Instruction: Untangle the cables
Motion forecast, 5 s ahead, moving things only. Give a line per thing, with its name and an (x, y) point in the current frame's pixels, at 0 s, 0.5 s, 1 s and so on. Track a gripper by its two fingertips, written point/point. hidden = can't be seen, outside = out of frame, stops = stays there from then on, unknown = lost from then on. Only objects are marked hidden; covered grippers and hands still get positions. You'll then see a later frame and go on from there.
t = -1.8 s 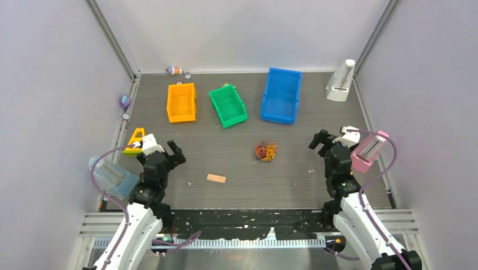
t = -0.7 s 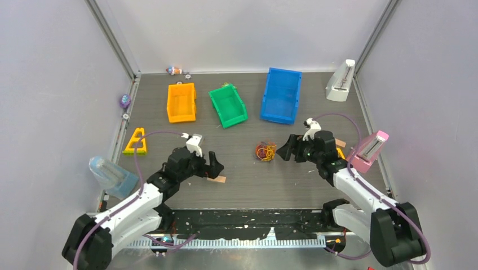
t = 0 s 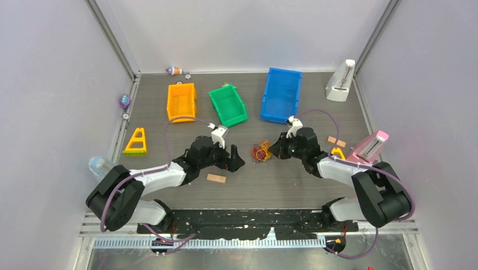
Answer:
yellow cable: (264, 151) (264, 151) (264, 152) (264, 153) (261, 155) (258, 157) (257, 159) (256, 160) (258, 165) (268, 165) (269, 163)
orange cable: (260, 151) (261, 151) (258, 151) (254, 151) (243, 152) (235, 153) (236, 154) (236, 155) (235, 154) (248, 149) (250, 151)
purple cable: (258, 153) (259, 153) (256, 153) (252, 154) (240, 154) (231, 155) (231, 157) (231, 159) (226, 157) (222, 152) (228, 152)
purple cable: (258, 153) (259, 153) (256, 153) (252, 154) (241, 155) (233, 157) (233, 158) (232, 159) (228, 158) (227, 153) (231, 153)
robot's left gripper: (230, 155)/(244, 162) (243, 150)/(256, 156) (254, 152)/(254, 152) (232, 147)/(232, 148) (199, 146)/(200, 146) (198, 151)/(205, 151) (213, 144)/(230, 150) (215, 159)/(225, 160) (223, 158)/(223, 158) (205, 149)/(206, 149) (203, 147)/(220, 149)
robot's right gripper: (269, 149)/(269, 149) (270, 149)/(271, 149) (271, 149)/(272, 149) (280, 147)/(281, 147) (288, 151)/(289, 151) (278, 150)/(290, 151) (257, 147)/(272, 142) (233, 150)/(243, 143) (234, 154)/(234, 154) (269, 141)/(270, 141) (265, 144)/(278, 143)

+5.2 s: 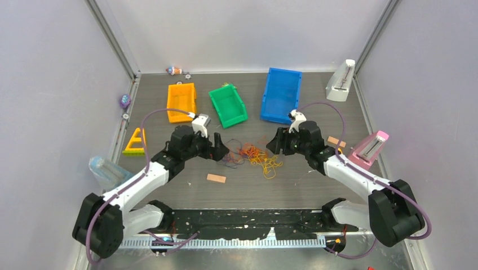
yellow cable: (267, 163) (267, 164) (265, 164) (264, 150) (285, 155) (271, 157) (271, 160) (276, 154) (282, 146) (284, 154) (283, 155)
orange cable: (248, 153) (247, 153) (245, 154) (244, 146) (262, 147) (253, 151) (256, 154) (258, 149) (261, 143) (262, 148) (262, 148)
purple cable: (232, 153) (228, 158) (229, 160) (230, 159) (253, 155) (243, 159) (243, 162) (246, 158) (250, 153) (246, 151) (245, 152)
purple cable: (233, 154) (230, 159) (231, 160) (232, 159) (256, 156) (244, 160) (244, 162) (248, 158) (252, 154) (248, 152) (247, 152)
robot's left gripper: (212, 144)/(228, 149) (233, 144)/(246, 148) (247, 151)/(248, 151) (225, 140)/(226, 140) (216, 135)/(217, 135) (231, 139)/(244, 145) (241, 147)/(254, 155) (253, 153)/(253, 153) (234, 140)/(234, 140) (226, 140)/(227, 140) (231, 143)/(245, 149)
robot's right gripper: (267, 146)/(278, 145) (255, 152)/(264, 150) (252, 152)/(253, 152) (274, 138)/(274, 138) (282, 143)/(282, 143) (259, 139)/(272, 135) (264, 153)/(275, 152) (263, 154)/(264, 154) (288, 141)/(289, 141) (288, 145)/(305, 148) (276, 151)/(285, 151)

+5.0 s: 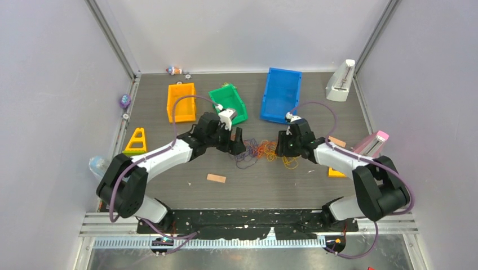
yellow cable: (283, 155) (268, 159) (269, 162) (270, 162) (271, 163) (277, 161) (289, 153) (291, 152) (294, 142) (300, 141) (304, 150)
orange cable: (262, 148) (252, 152) (252, 153) (254, 153) (255, 152) (256, 147) (257, 140) (258, 141) (263, 135) (266, 140) (263, 147)
purple cable: (245, 152) (239, 156) (239, 159) (239, 160) (239, 159) (241, 155) (246, 148) (246, 148) (249, 142) (246, 145) (244, 148)
purple cable: (247, 152) (240, 156) (240, 159) (240, 160) (240, 159) (243, 155) (249, 149) (250, 149) (258, 144) (263, 145) (259, 148)
robot's left gripper: (232, 143)/(246, 149) (240, 142)/(255, 148) (245, 151)/(255, 156) (250, 153)/(251, 154) (250, 152)/(250, 152) (248, 144)/(249, 145) (237, 136)/(237, 136) (222, 134)/(223, 134) (217, 129)/(218, 129) (206, 132)/(207, 132) (200, 134)/(214, 133)
robot's right gripper: (276, 152)/(284, 152) (260, 149)/(263, 148) (262, 150)/(274, 148) (263, 143)/(275, 140) (267, 151)/(268, 151) (269, 143)/(270, 143) (292, 137)/(293, 137) (295, 137)/(296, 137) (299, 127)/(300, 127) (309, 123)/(310, 123) (289, 129)/(310, 131)

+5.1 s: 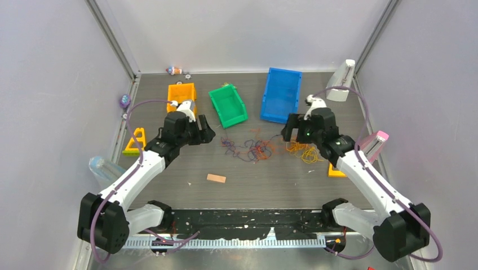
yellow cable: (305, 152) (305, 153) (305, 154) (304, 153) (288, 151) (288, 151) (288, 151) (287, 151) (283, 152) (278, 153) (274, 154)
orange cable: (262, 148) (262, 148) (262, 149) (260, 147) (255, 138) (253, 141) (260, 144) (261, 150) (254, 150) (248, 150) (244, 148)
purple cable: (243, 148) (243, 149) (244, 149) (249, 146) (244, 129) (248, 133) (256, 104) (273, 53) (288, 56) (284, 72) (282, 85)
purple cable: (258, 148) (257, 149) (256, 150) (255, 149) (254, 137) (255, 139) (259, 142) (257, 151) (251, 152) (245, 151) (241, 150)
robot's left gripper: (200, 134)/(214, 133) (207, 141)/(219, 141) (214, 149)/(226, 149) (216, 141)/(227, 144) (224, 126)/(238, 135) (226, 116)/(242, 125) (249, 135)/(260, 139) (252, 152)/(253, 152) (240, 151)/(241, 152) (235, 144)/(236, 144) (232, 141)/(233, 141)
robot's right gripper: (282, 132)/(302, 133) (248, 147)/(261, 141) (241, 144)/(251, 140) (244, 128)/(245, 128) (244, 107)/(244, 107) (241, 111)/(242, 110) (241, 84)/(242, 84) (282, 28)/(283, 28) (293, 28)/(294, 29) (282, 53)/(283, 54) (272, 67)/(290, 71)

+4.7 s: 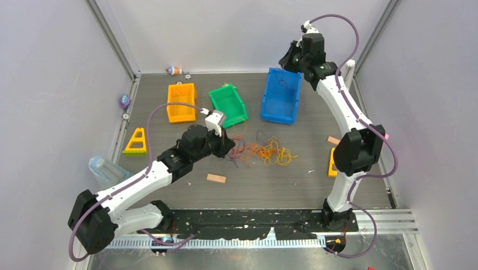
yellow cable: (276, 154) (273, 154) (270, 155) (267, 155) (282, 142) (275, 142) (262, 148) (254, 154) (252, 155) (254, 155) (255, 148)
orange cable: (245, 149) (243, 147) (241, 144) (238, 146) (228, 146) (235, 153) (235, 158) stops
purple cable: (282, 81) (282, 90) (282, 99) stops
purple cable: (242, 150) (240, 150) (238, 151) (235, 151) (220, 149) (226, 156) (223, 158) (220, 157) stops
robot's left gripper: (234, 143)/(234, 143) (232, 139)/(232, 139) (229, 139)/(230, 139) (227, 141)/(227, 141) (189, 139)/(190, 139) (197, 140)/(213, 140) (235, 135)/(246, 144) (252, 131)/(259, 139) (261, 136)/(262, 137) (261, 139)/(261, 140) (261, 132)/(261, 132)
robot's right gripper: (280, 63)/(280, 63) (270, 88)/(288, 91) (274, 145)/(285, 145) (279, 159)/(285, 159) (305, 139)/(306, 139) (291, 137)/(292, 137) (266, 138)/(267, 138) (261, 143)/(262, 143) (260, 143)/(260, 143) (256, 143)/(270, 137) (252, 160)/(265, 149)

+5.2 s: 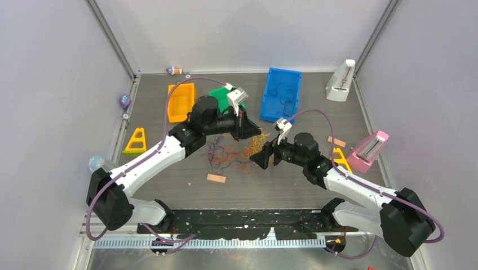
yellow cable: (256, 145) (246, 122) (229, 114) (215, 110) (182, 102) (185, 93) (208, 83) (215, 80) (225, 95) (227, 104) (228, 107)
orange cable: (234, 157) (236, 156) (246, 154) (261, 151) (272, 151) (271, 152) stops
purple cable: (220, 155) (220, 155) (227, 154) (238, 154) (250, 155) (256, 156) stops
robot's left gripper: (260, 130)/(261, 131) (233, 98)/(233, 99) (185, 82)/(186, 82) (165, 76)/(165, 75) (142, 75)/(143, 75) (170, 63)/(171, 63) (197, 42)/(197, 42) (207, 39)/(208, 39) (221, 70)/(222, 70) (227, 94)/(227, 94) (219, 96)/(233, 94)
robot's right gripper: (250, 157)/(262, 148) (258, 154)/(260, 153) (289, 154)/(290, 154) (309, 154)/(310, 154) (325, 157)/(326, 158) (299, 144)/(318, 152) (292, 144)/(312, 148) (291, 143)/(311, 147) (290, 142)/(310, 146) (290, 142)/(310, 146) (294, 143)/(315, 149)

